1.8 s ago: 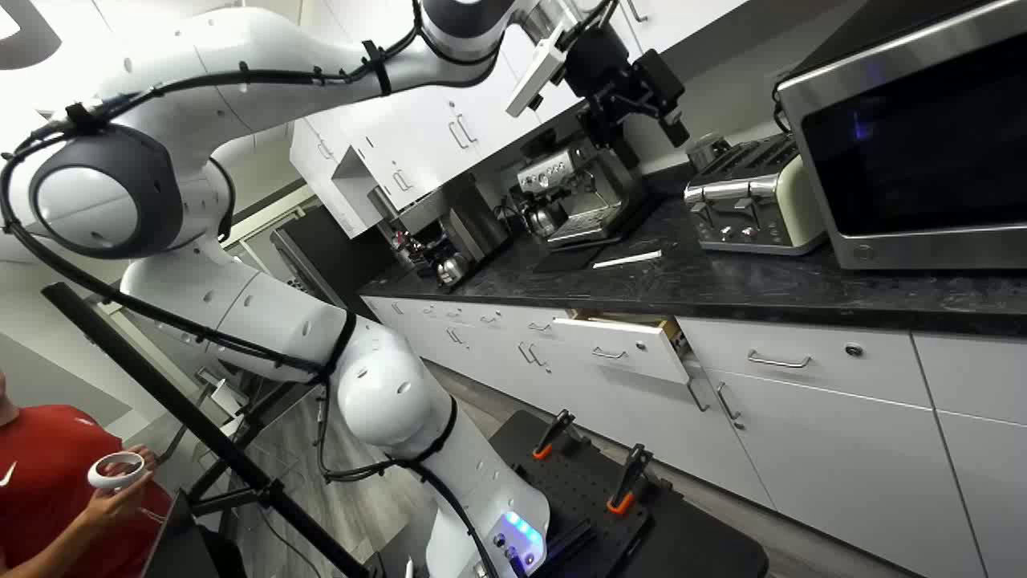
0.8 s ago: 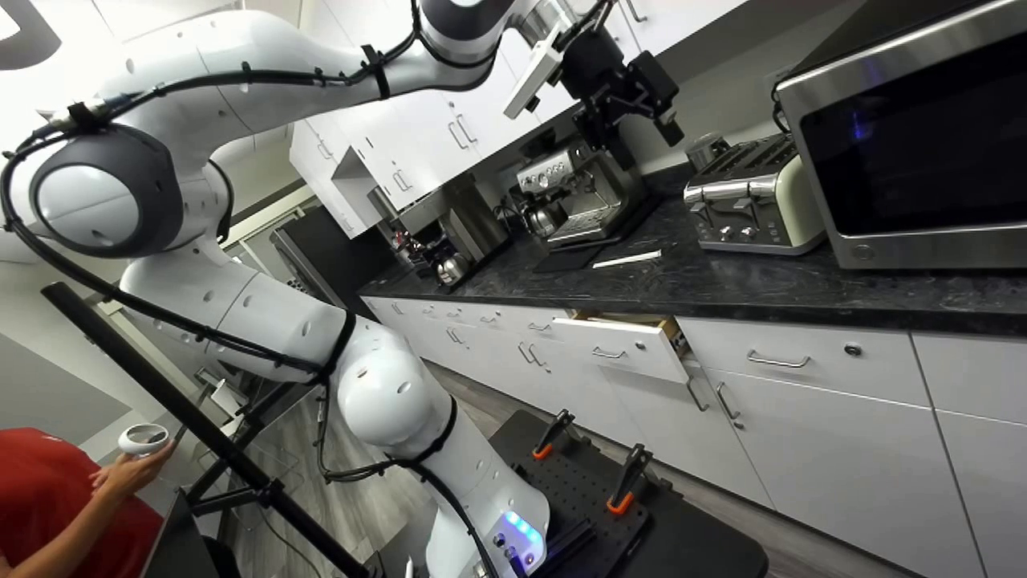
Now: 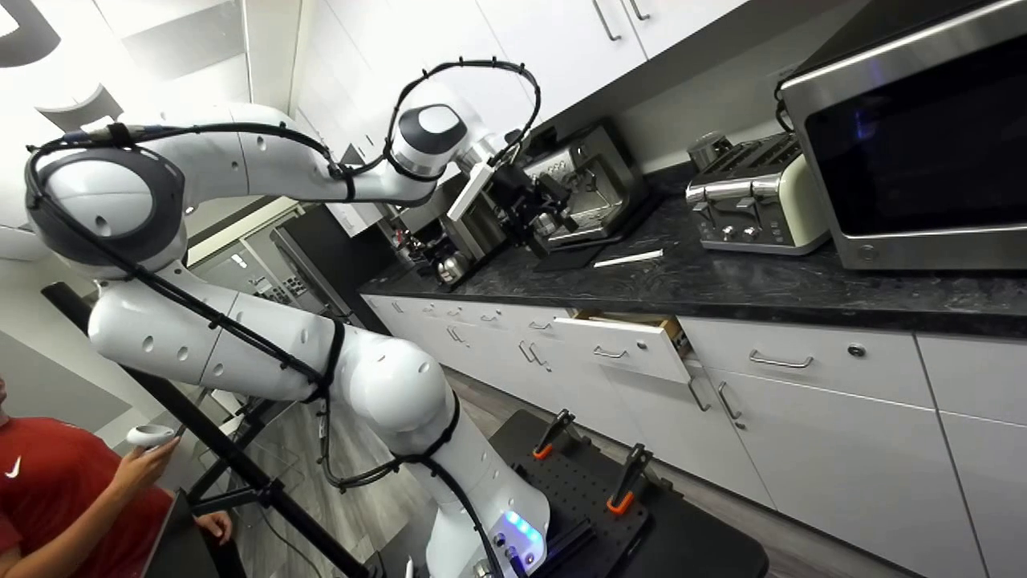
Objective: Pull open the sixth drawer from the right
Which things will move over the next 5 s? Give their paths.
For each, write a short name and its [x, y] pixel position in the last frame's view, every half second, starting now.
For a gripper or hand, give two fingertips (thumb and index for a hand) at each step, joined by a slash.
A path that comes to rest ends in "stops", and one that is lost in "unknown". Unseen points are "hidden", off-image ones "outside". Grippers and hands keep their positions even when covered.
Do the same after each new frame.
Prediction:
hand on the left: [140, 446]/[178, 438] [170, 467]/[204, 464] [185, 477]/[216, 473] [198, 485]/[228, 482] [208, 491]/[236, 488] [208, 491]/[234, 489] [207, 491]/[233, 489] [208, 498]/[234, 500] [203, 479]/[223, 478] [213, 486]/[240, 482] [229, 506]/[257, 509]
hand on the right: [213, 523]/[225, 541] [221, 522]/[234, 541] [222, 521]/[234, 540] [223, 521]/[234, 539] [223, 520]/[235, 538] [225, 519]/[237, 536] [226, 517]/[238, 535] [226, 516]/[238, 534] [227, 516]/[239, 533] [238, 511]/[251, 527] [249, 504]/[262, 519]
gripper: [576, 229]/[547, 255] [575, 232]/[546, 257] [539, 276]/[513, 303] [536, 305]/[513, 333] [539, 302]/[523, 334] [526, 332]/[516, 364] [523, 340]/[513, 371] [521, 352]/[515, 382] [527, 358]/[528, 387] [528, 356]/[530, 385] [552, 348]/[557, 374]

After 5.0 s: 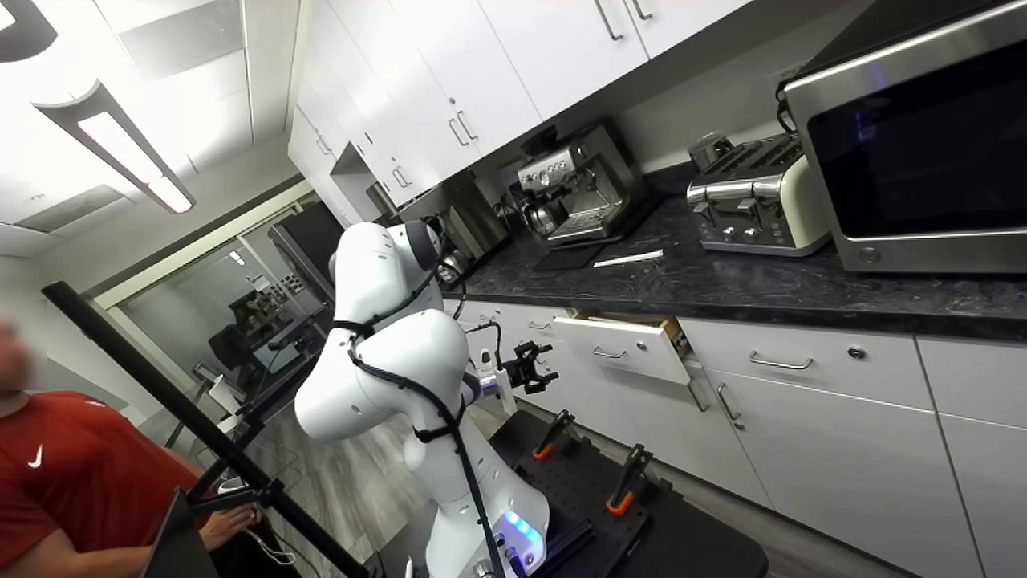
white drawer with metal handle: [623, 345] [623, 345] [623, 345] [623, 345] [623, 345] [623, 345] [623, 345] [616, 352] [606, 364] [597, 374] [597, 374]
hand on the left: [229, 506]/[257, 509] [222, 489]/[251, 492] [236, 496]/[264, 503] [249, 503]/[276, 512] [248, 505]/[275, 514] [234, 512]/[260, 521] [221, 520]/[245, 527] [197, 529]/[221, 536] [168, 538]/[191, 546] [136, 535]/[159, 543] [93, 483]/[120, 491]
hand on the right: [249, 504]/[262, 519] [252, 500]/[265, 514] [253, 496]/[268, 508] [254, 493]/[270, 504] [254, 493]/[270, 504] [252, 492]/[267, 503] [250, 492]/[264, 503] [247, 486]/[262, 498] [244, 478]/[260, 491] [242, 472]/[258, 485] [241, 471]/[257, 484]
gripper: [552, 348]/[557, 374] [558, 348]/[565, 372] [561, 350]/[569, 373] [578, 346]/[590, 369] [592, 341]/[603, 363] [599, 346]/[605, 357] [601, 347]/[603, 350] [594, 356]/[596, 358] [565, 388]/[567, 391] [551, 405]/[553, 407] [532, 409]/[542, 424]

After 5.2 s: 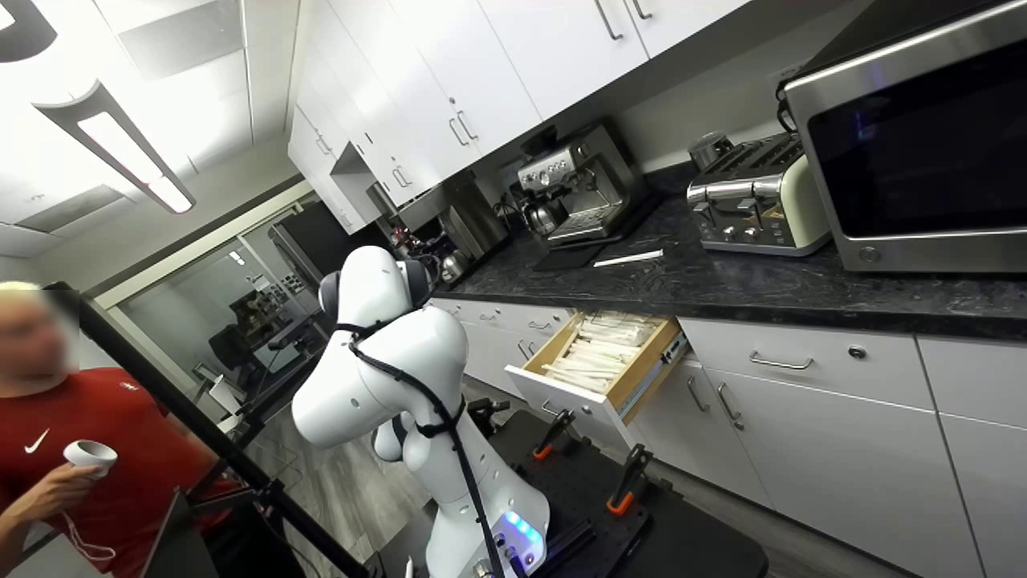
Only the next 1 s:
hand on the left: [75, 462]/[104, 470] [76, 453]/[108, 462] [130, 403]/[164, 409]
gripper: [511, 406]/[522, 427] [470, 382]/[477, 407] [467, 364]/[475, 387]

